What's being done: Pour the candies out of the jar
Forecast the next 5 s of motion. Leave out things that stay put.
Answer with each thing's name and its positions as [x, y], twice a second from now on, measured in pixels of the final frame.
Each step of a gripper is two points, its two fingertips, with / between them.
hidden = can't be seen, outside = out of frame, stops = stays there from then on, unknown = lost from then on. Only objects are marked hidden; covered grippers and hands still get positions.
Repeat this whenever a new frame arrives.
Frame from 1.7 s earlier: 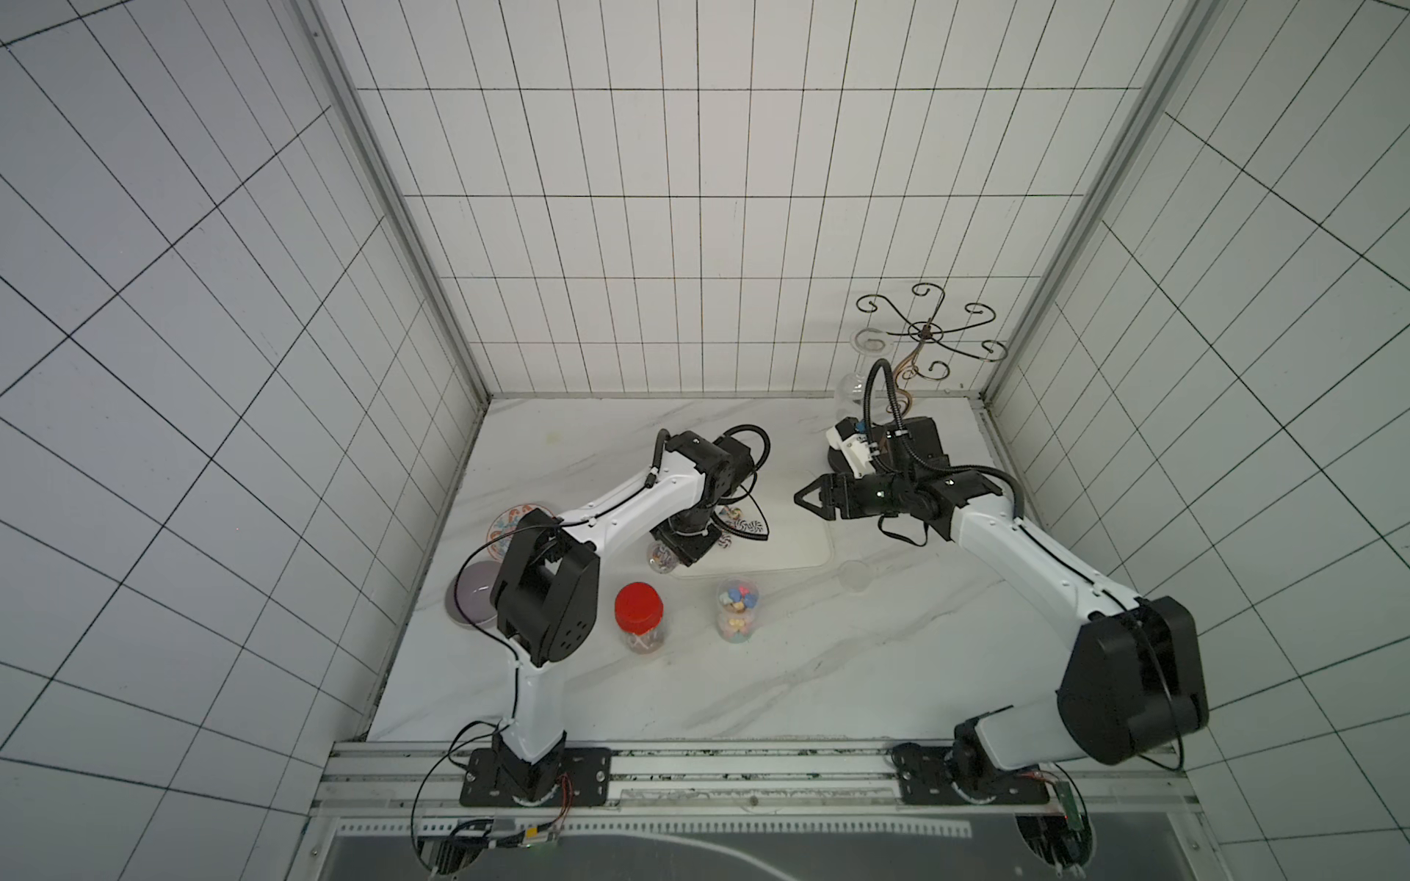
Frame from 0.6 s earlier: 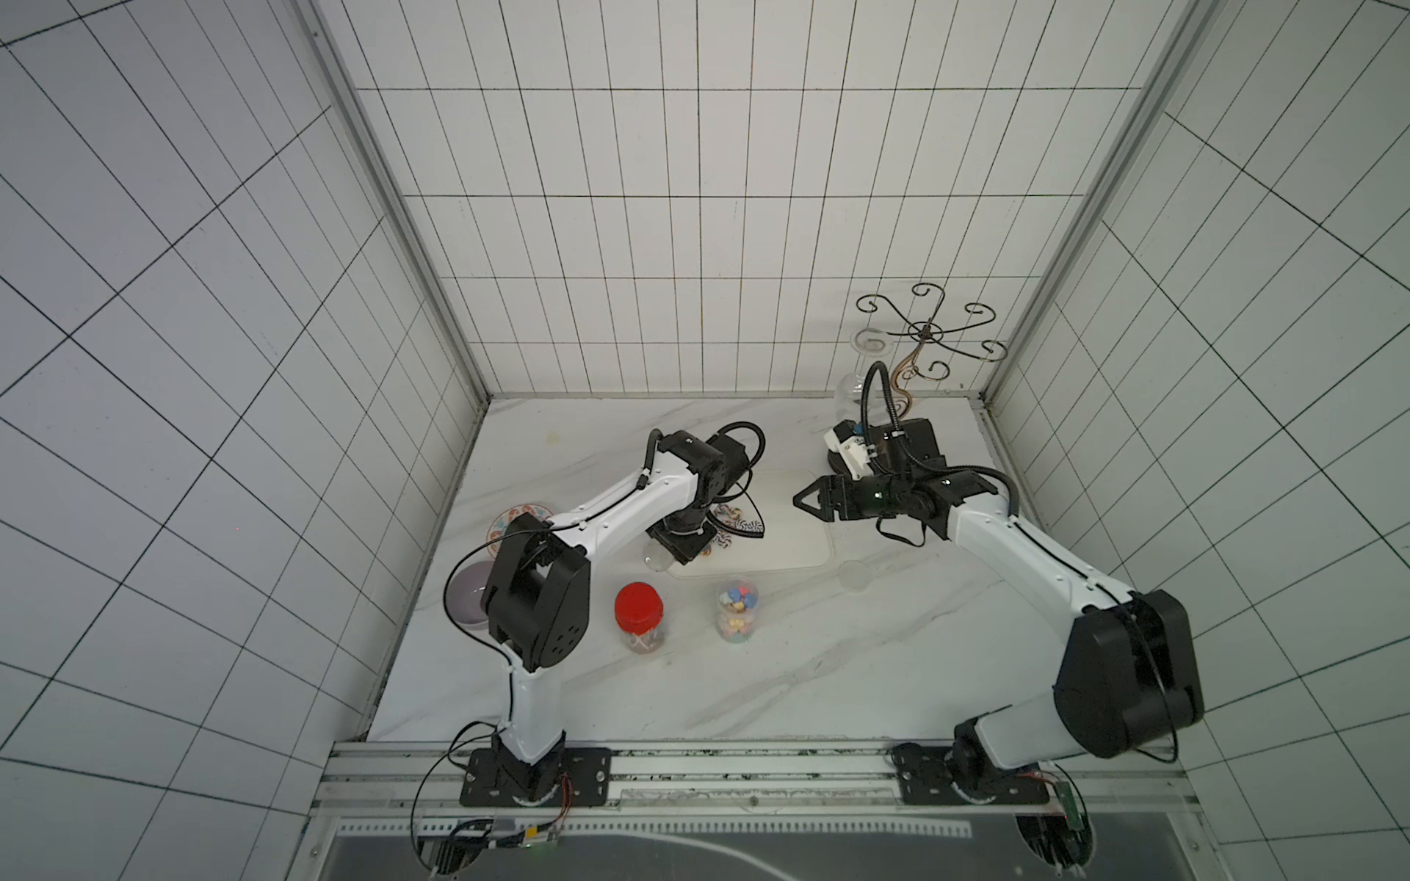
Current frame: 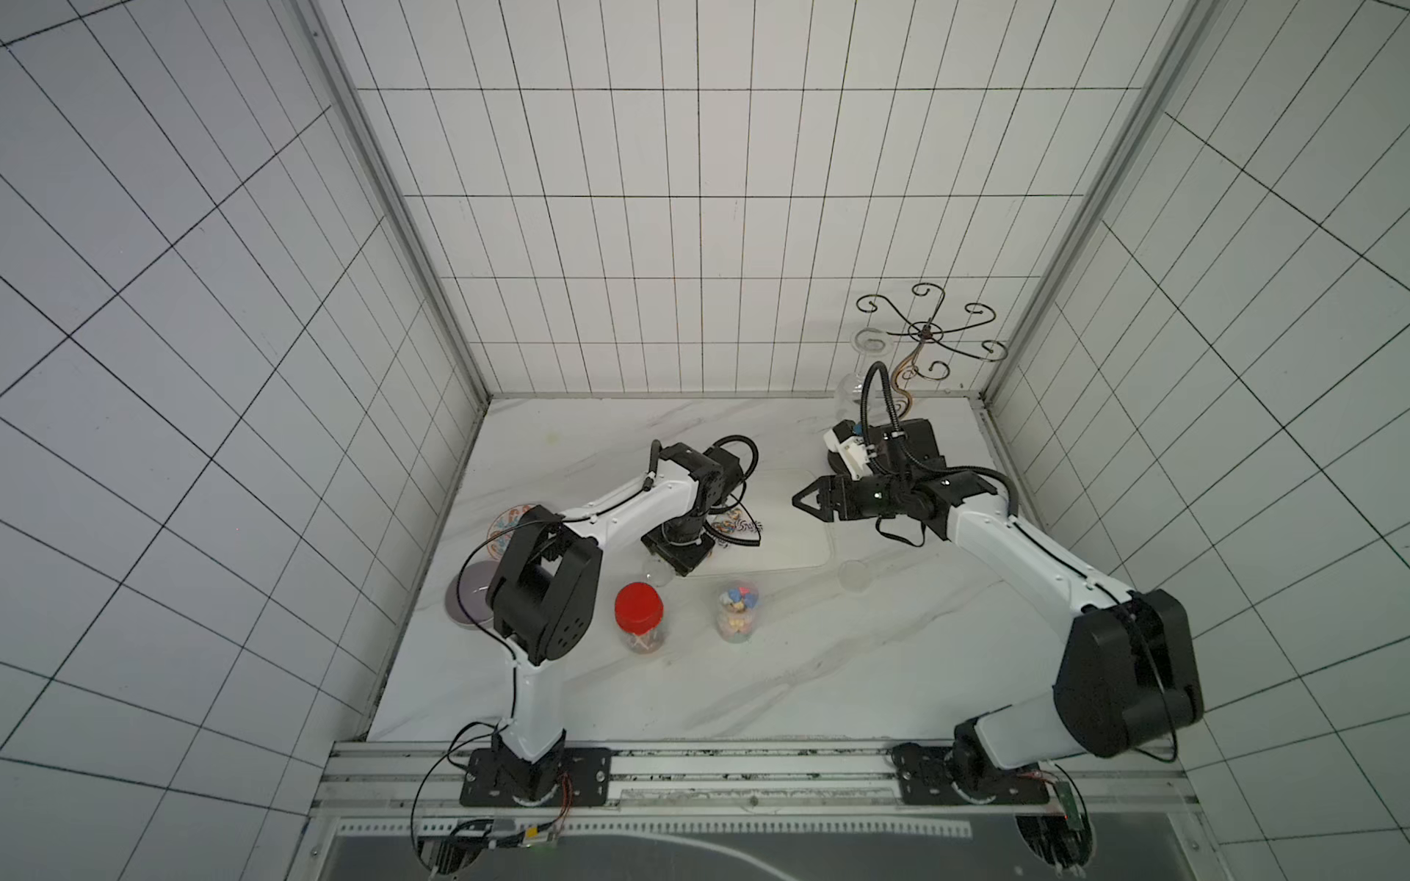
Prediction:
clear plastic jar: [663, 557] [663, 554] [663, 551] [663, 548] [664, 547] [665, 545] [663, 544] [660, 544] [656, 544] [676, 523] [715, 515]
robot's left gripper: [659, 555]/[680, 574] [673, 526]/[696, 544] [656, 539]/[679, 555] [666, 539]/[689, 553] [658, 526]/[680, 543] [638, 530]/[660, 547] [645, 529]/[668, 546] [653, 532]/[676, 548] [655, 537]/[677, 553] [678, 520]/[700, 540] [701, 522]/[719, 543]

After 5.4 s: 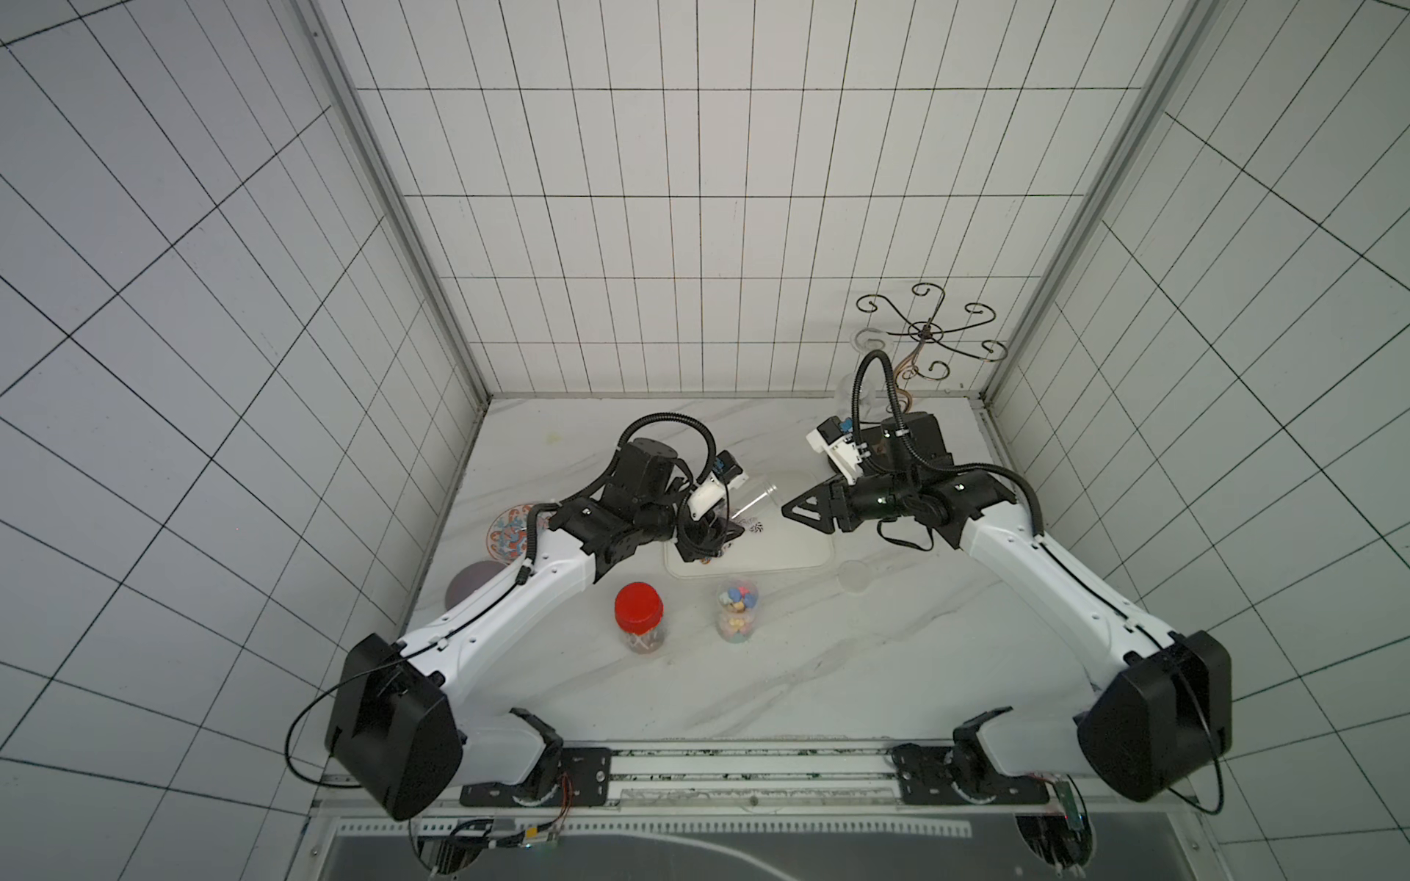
clear plastic jar: [738, 504] [741, 509] [743, 513] [742, 514] [744, 514] [776, 513] [843, 517] [910, 522] [892, 522] [864, 531] [855, 535]
robot's left gripper: [725, 507]/[741, 531] [731, 513]/[745, 538] [732, 514]/[745, 540] [731, 516]/[744, 541] [723, 503]/[746, 542] [703, 483]/[739, 529] [671, 459]/[715, 494] stops
robot's right gripper: [784, 509]/[797, 500] [783, 492]/[794, 482] [775, 499]/[781, 493] [775, 497]/[776, 496] [772, 499]/[772, 499] [794, 494]/[794, 494] [870, 503]/[871, 503] [903, 512]/[903, 512] [890, 504]/[891, 504] [864, 507]/[864, 507] [852, 509]/[862, 509]

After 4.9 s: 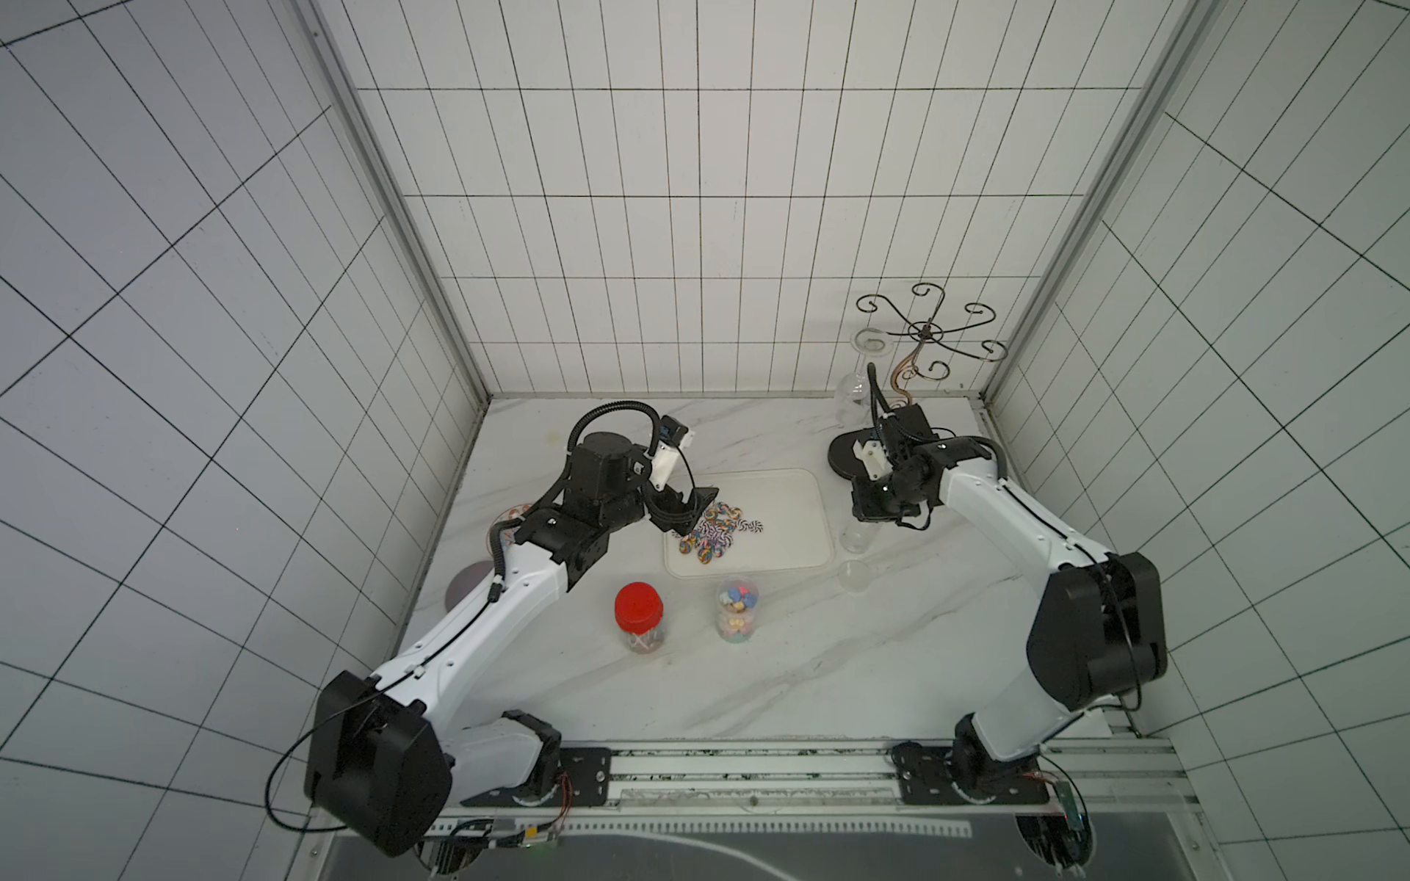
clear jar of pastel candies: [736, 610] [736, 610] [736, 610] [736, 610] [736, 610] [736, 610] [736, 610] [736, 610] [737, 613] [762, 589] [783, 556]
robot's left gripper: [672, 459]/[716, 492] [672, 459]/[716, 492] [655, 450]/[705, 472] [627, 408]/[681, 413] [613, 431]/[667, 432] [584, 439]/[638, 433] [580, 442]/[633, 433] [583, 443]/[636, 434] [589, 443]/[640, 435] [626, 441]/[672, 451] [676, 477]/[704, 516]
robot's right gripper: [854, 509]/[860, 509] [841, 509]/[869, 508] [817, 485]/[869, 477] [778, 501]/[822, 488] [719, 564]/[764, 538] [720, 591]/[763, 565] [715, 600]/[753, 575] [715, 604]/[750, 580] [718, 603]/[746, 584] [746, 571]/[775, 556] [794, 534]/[821, 526]

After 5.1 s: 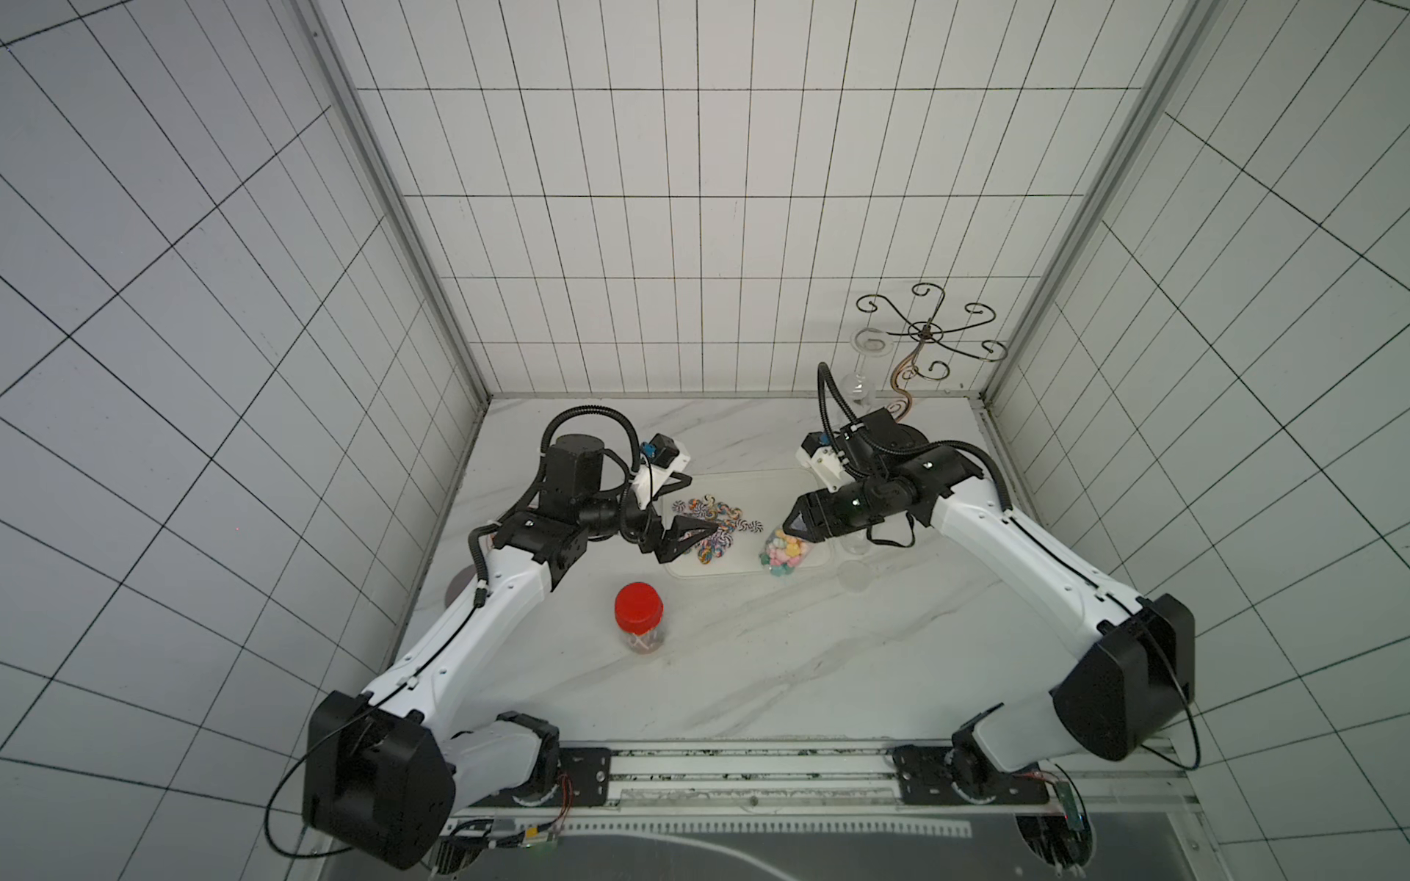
clear jar of pastel candies: [786, 548] [751, 518] [741, 520] [735, 522] [734, 523] [732, 524] [729, 525] [729, 536] [729, 546] stops
robot's left gripper: [692, 483]/[716, 528] [713, 508]/[733, 555] [712, 506]/[734, 553] [715, 510]/[735, 555] [719, 521]/[732, 554] [720, 524]/[732, 554] [711, 518]/[727, 549] [699, 519]/[719, 554] [686, 536]/[703, 571] stops
robot's right gripper: [786, 524]/[812, 517] [763, 491]/[784, 484] [751, 499]/[768, 494] [746, 498]/[761, 493] [744, 499]/[759, 493] [743, 499]/[758, 494] [739, 496]/[761, 488] [786, 459]/[804, 461] [778, 510]/[795, 522] [749, 522]/[767, 532] [740, 528]/[756, 537]

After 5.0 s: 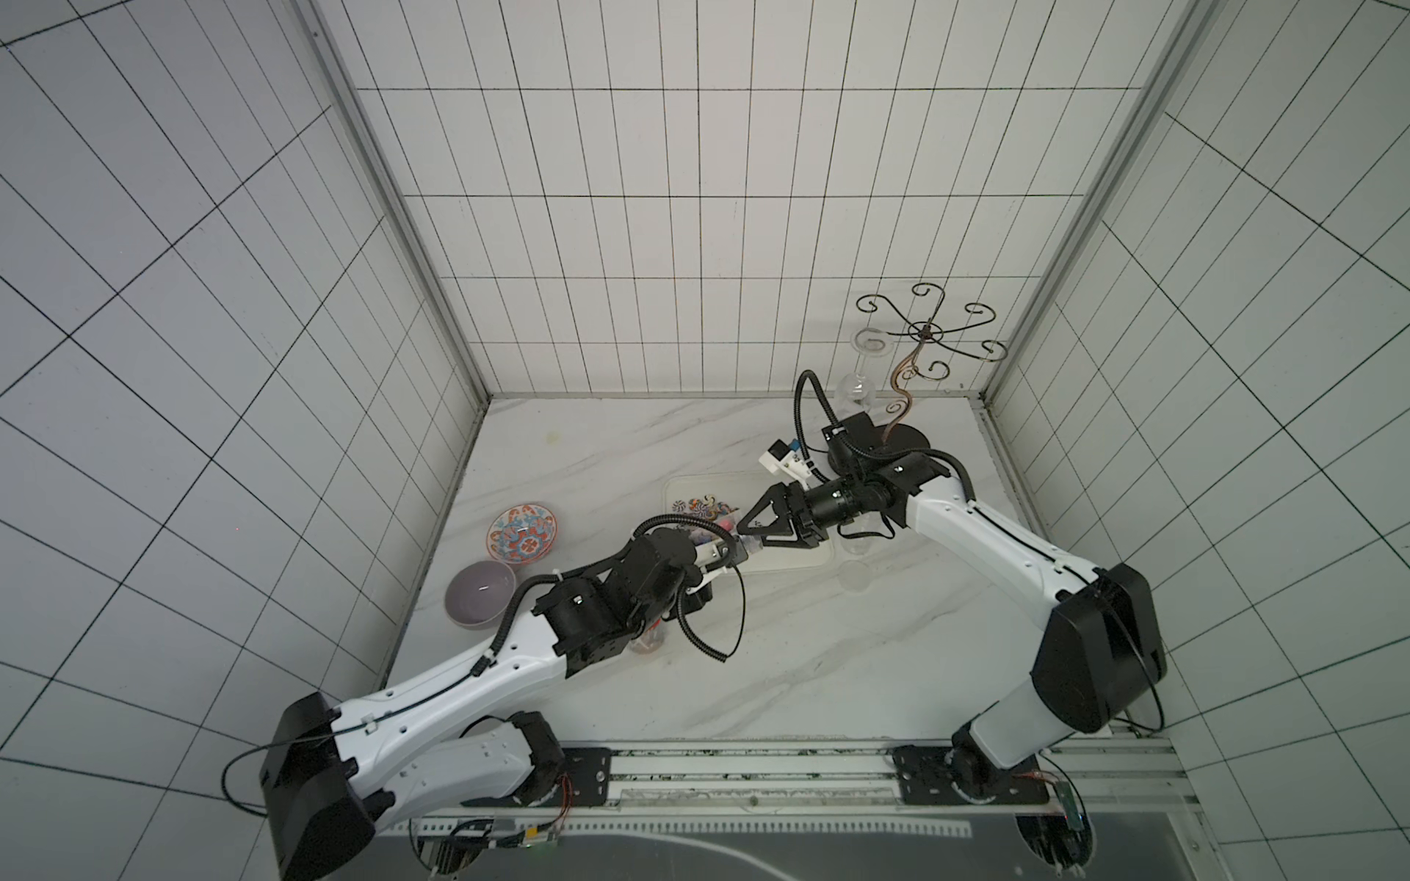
robot's left gripper: [688, 536]/[705, 572] [688, 538]/[705, 573] [689, 538]/[706, 573] [690, 536]/[708, 571] [690, 536]/[708, 571] [689, 535]/[708, 569] [691, 533]/[711, 567] [702, 529]/[722, 564] [720, 542]/[736, 577] [726, 551]/[738, 585] [728, 552]/[739, 585]
robot's right gripper: [740, 528]/[756, 537] [741, 528]/[755, 535] [741, 527]/[756, 533] [741, 521]/[757, 526] [741, 519]/[756, 523] [741, 519]/[756, 524] [746, 517]/[759, 520] [756, 513]/[767, 510] [772, 531]/[777, 517] [778, 544]/[778, 520] [779, 543]/[778, 517]

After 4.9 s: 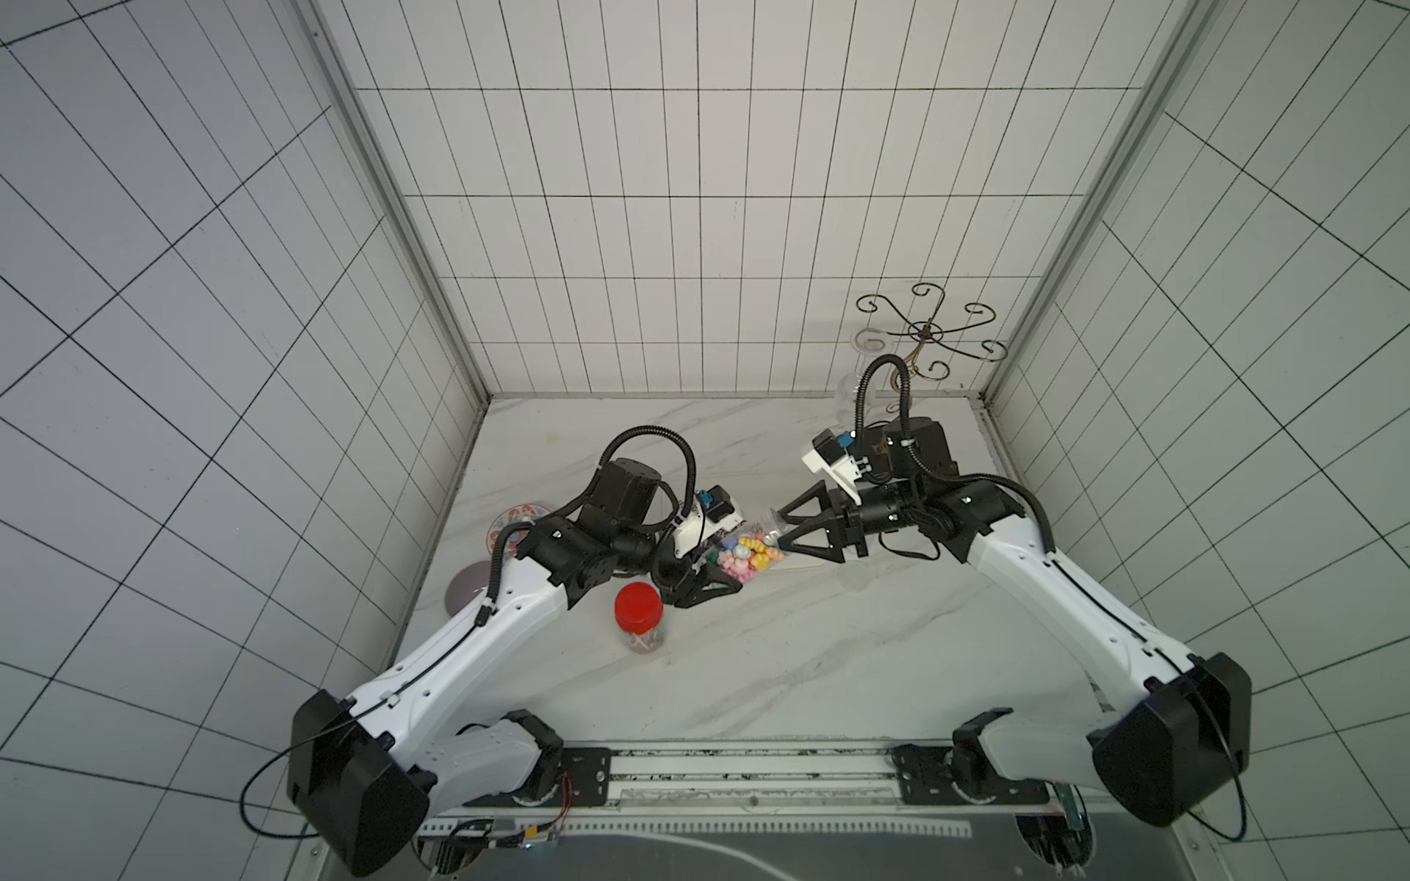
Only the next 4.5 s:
robot's left gripper: [728, 552]/[739, 585] [725, 541]/[738, 575] [708, 538]/[726, 571] [701, 533]/[720, 568] [700, 531]/[719, 566] [700, 531]/[719, 566] [700, 531]/[719, 566] [703, 533]/[722, 568] [720, 543]/[736, 578] [729, 557]/[742, 591]
robot's right gripper: [779, 543]/[778, 519] [778, 545]/[781, 519] [781, 488]/[800, 474] [774, 483]/[794, 490] [757, 498]/[777, 507] [750, 504]/[769, 511] [748, 508]/[764, 514] [751, 511]/[765, 514] [766, 525]/[775, 517] [777, 543]/[780, 525]

